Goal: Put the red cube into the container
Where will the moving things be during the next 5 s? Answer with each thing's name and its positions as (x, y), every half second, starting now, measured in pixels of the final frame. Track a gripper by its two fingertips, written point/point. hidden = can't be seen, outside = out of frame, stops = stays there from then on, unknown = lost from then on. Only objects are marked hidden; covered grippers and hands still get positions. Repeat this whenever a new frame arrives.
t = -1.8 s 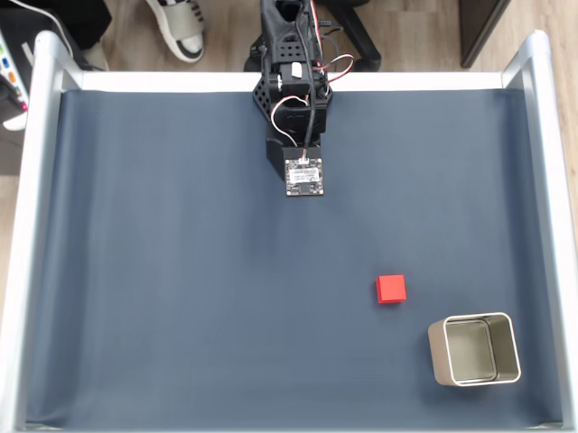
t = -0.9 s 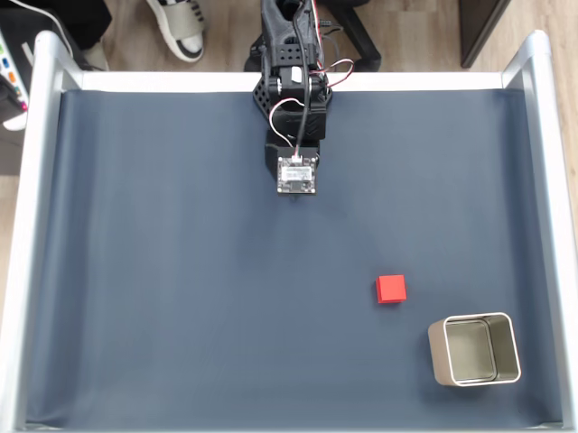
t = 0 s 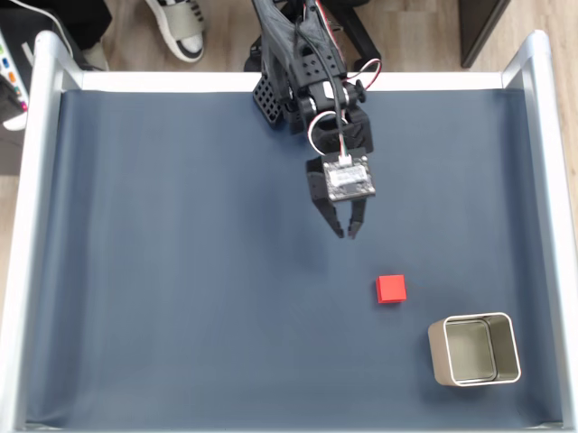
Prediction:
red cube: (391, 289) (391, 289) (391, 289) (391, 289) (391, 289) (391, 289) (390, 289) (388, 287) (402, 284) (440, 293) (473, 331)
gripper: (347, 236)/(347, 236) (366, 248)/(374, 247) (374, 264)/(403, 260) (379, 278)/(410, 272) (378, 285)/(408, 280) (377, 288)/(407, 284) (377, 289)/(398, 286) (374, 289)/(390, 287) (381, 282)/(399, 277) (424, 299)/(441, 290) (456, 333)/(473, 324)

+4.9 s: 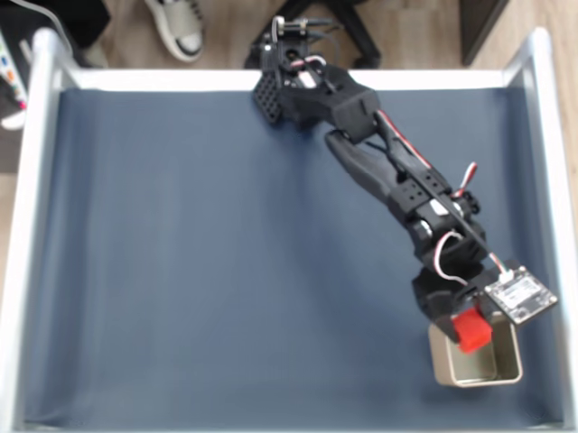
red cube: (471, 329) (478, 337) (484, 345) (482, 347) (479, 349) (478, 359) stops
gripper: (450, 332)/(467, 324) (465, 342)/(482, 334) (466, 347)/(483, 339) (467, 349)/(486, 341) (468, 349)/(492, 338) (466, 349)/(495, 336) (469, 347)/(469, 346) (403, 333)/(403, 333) (328, 266)/(328, 266) (289, 227)/(289, 227) (289, 212)/(289, 212)

